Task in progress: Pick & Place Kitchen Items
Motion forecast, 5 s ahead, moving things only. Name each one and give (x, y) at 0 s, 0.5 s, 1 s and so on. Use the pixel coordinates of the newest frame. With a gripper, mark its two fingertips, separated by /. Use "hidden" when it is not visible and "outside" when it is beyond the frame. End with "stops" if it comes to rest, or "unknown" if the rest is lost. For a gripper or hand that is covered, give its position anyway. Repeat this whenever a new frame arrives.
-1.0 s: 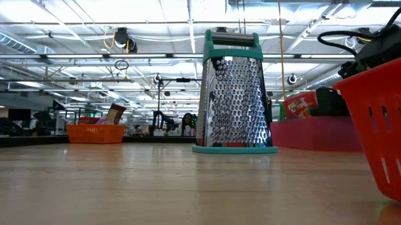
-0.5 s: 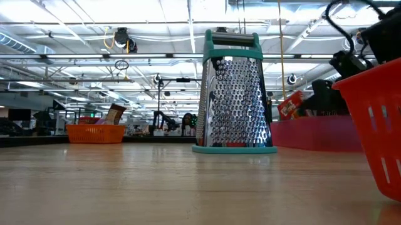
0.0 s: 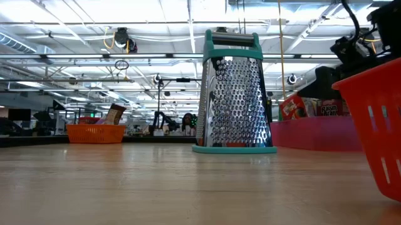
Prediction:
red Froot Loops cereal box: (294, 111) (310, 108) stops
robot's left gripper: outside outside outside outside (167, 44)/(168, 29) (154, 55)/(153, 42) (118, 75)/(116, 63) (114, 75)/(112, 65) stops
robot's right gripper: (302, 99)/(310, 98) (305, 70)/(311, 71) (332, 12)/(329, 18) outside outside (320, 37)/(320, 37) (309, 38)/(309, 38) (313, 59)/(313, 59) (314, 61)/(313, 62) (312, 52)/(312, 52) (311, 53)/(311, 53)

